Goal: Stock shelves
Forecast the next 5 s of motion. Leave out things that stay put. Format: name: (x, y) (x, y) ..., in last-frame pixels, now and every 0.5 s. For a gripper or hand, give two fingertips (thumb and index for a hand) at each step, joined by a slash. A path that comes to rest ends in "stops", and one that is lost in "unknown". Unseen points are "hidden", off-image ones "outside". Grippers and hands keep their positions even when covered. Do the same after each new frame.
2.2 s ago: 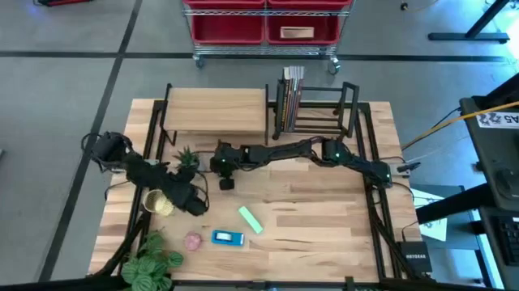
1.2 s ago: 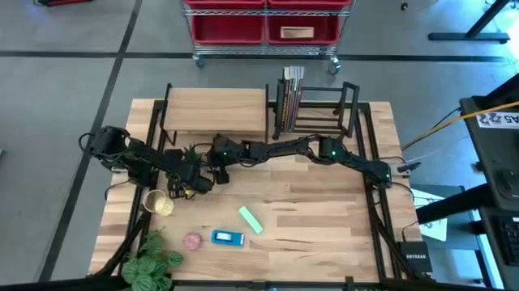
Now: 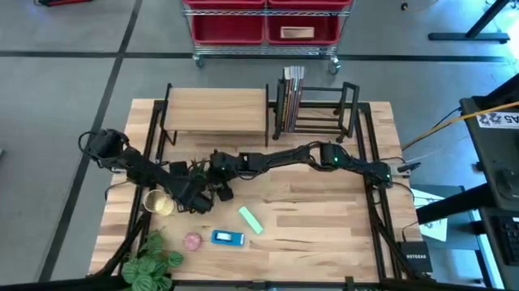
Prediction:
small potted succulent: (199, 174) (200, 183) (203, 199) (205, 207) (207, 209) stops
left gripper: (191, 171)/(206, 183) (194, 179)/(208, 192) (198, 195)/(212, 209) (201, 204)/(214, 218) (201, 207)/(214, 221) (193, 207)/(204, 224) (191, 207)/(202, 224) (209, 207)/(217, 225) (228, 206)/(232, 225) (248, 216)/(248, 235) (239, 218)/(251, 229)
right gripper: (196, 170)/(201, 186) (199, 178)/(204, 194) (204, 195)/(210, 210) (207, 205)/(214, 219) (209, 208)/(216, 222) (212, 207)/(218, 223) (218, 200)/(221, 218) (251, 193)/(250, 212) (284, 186)/(279, 207) (301, 191)/(294, 211) (290, 207)/(285, 227)

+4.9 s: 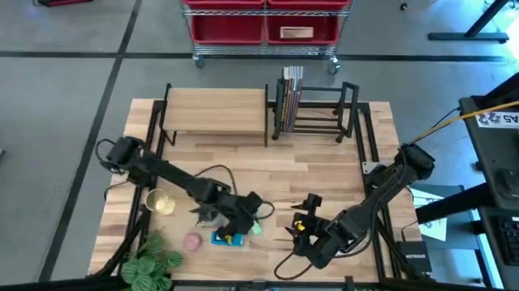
mint green stapler: (251, 218) (251, 218) (249, 212) (247, 209) hidden (247, 187) hidden (241, 184) stops
left gripper: (238, 217)/(249, 232) (242, 221)/(258, 217) (243, 216)/(253, 208) (238, 212)/(243, 200) (233, 205)/(235, 193) (243, 194)/(243, 181) (240, 189)/(236, 177) (241, 189)/(236, 177) (241, 189)/(234, 175) (241, 188)/(233, 173) (237, 193)/(229, 173)
right gripper: (290, 207)/(285, 227) (290, 208)/(285, 228) (289, 209)/(284, 229) (288, 208)/(284, 229) (288, 207)/(283, 227) (287, 208)/(282, 228) (287, 208)/(282, 228) (286, 209)/(281, 229) (285, 207)/(279, 226) (284, 204)/(277, 223) (297, 167)/(285, 185)

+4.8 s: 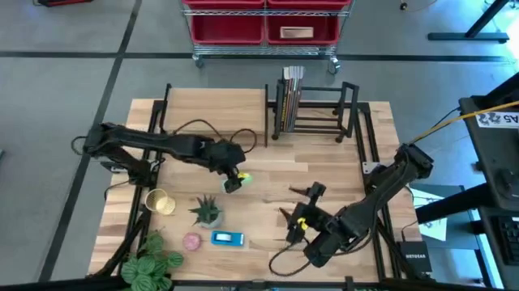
left gripper: (236, 189)/(226, 171) (239, 198)/(233, 177) (238, 215)/(230, 196) stops
right gripper: (289, 188)/(279, 208) (309, 136)/(295, 152) (298, 120)/(295, 136) (298, 114)/(294, 130) (297, 109)/(292, 124) stops

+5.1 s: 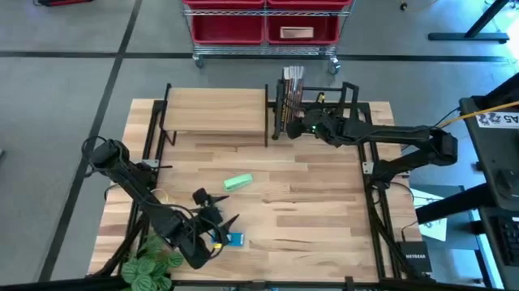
pink illustrated book: (298, 99) (298, 99) (300, 99) (301, 98) (301, 97) (303, 96) (309, 94) (320, 164) (319, 186) (315, 191) (310, 194)
right gripper: (297, 111)/(293, 120) (298, 112)/(293, 121) (299, 111)/(294, 118) (300, 110)/(295, 116) (300, 109)/(296, 113) (301, 108)/(297, 111) (311, 107)/(307, 111) (311, 166)/(309, 170) (305, 188)/(305, 192) (299, 197)/(300, 202) (293, 199)/(297, 209)

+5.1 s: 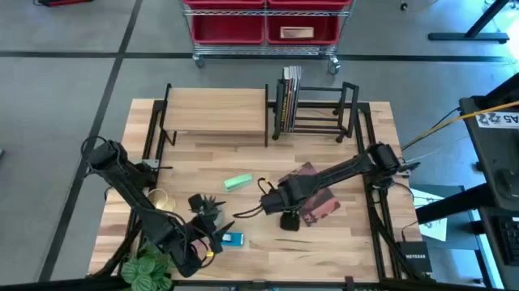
pink illustrated book: (309, 194) (310, 194) (325, 199) stops
Acadia book: (295, 99) (295, 99) (295, 99) (295, 99) (295, 99) (297, 100) (306, 101) (315, 103) (312, 96) (325, 155) (329, 177)
right gripper: (292, 198)/(297, 210) (299, 193)/(304, 207) (316, 194)/(319, 209) (316, 182)/(316, 199) (299, 139)/(295, 154) (296, 111)/(291, 121) (300, 111)/(296, 118) (305, 110)/(301, 115) (312, 106)/(308, 110) (317, 156)/(314, 160) (317, 175)/(316, 179)
human hand on the left: outside outside outside outside outside outside outside (335, 77)/(340, 82) (281, 60)/(286, 67) (274, 41)/(272, 46) (256, 44)/(252, 48)

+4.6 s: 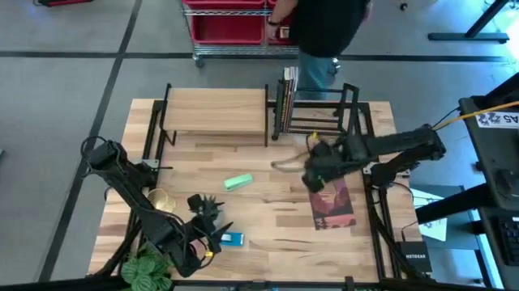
pink illustrated book: (330, 200) (327, 200) (323, 200) (321, 200) hidden hidden hidden (318, 196) stops
Acadia book: (328, 168) (329, 180) (329, 191) (328, 198) (325, 197) (322, 195) stops
right gripper: (318, 167)/(315, 171) (317, 177)/(317, 181) (317, 187)/(318, 191) (315, 194)/(318, 199) (312, 195)/(315, 203) (308, 196)/(312, 208) (296, 171)/(292, 184) (291, 118)/(281, 129) (295, 105)/(287, 115) (294, 109)/(287, 118) (293, 109)/(287, 116)
human hand on the left: (273, 37)/(270, 41) (251, 46)/(247, 50) (229, 55)/(224, 59) (205, 59)/(201, 63) (179, 56)/(175, 61) (153, 54)/(149, 59) (139, 49)/(137, 55) (141, 44)/(139, 52) (149, 36)/(147, 44) (157, 40)/(154, 47) (151, 55)/(148, 61)

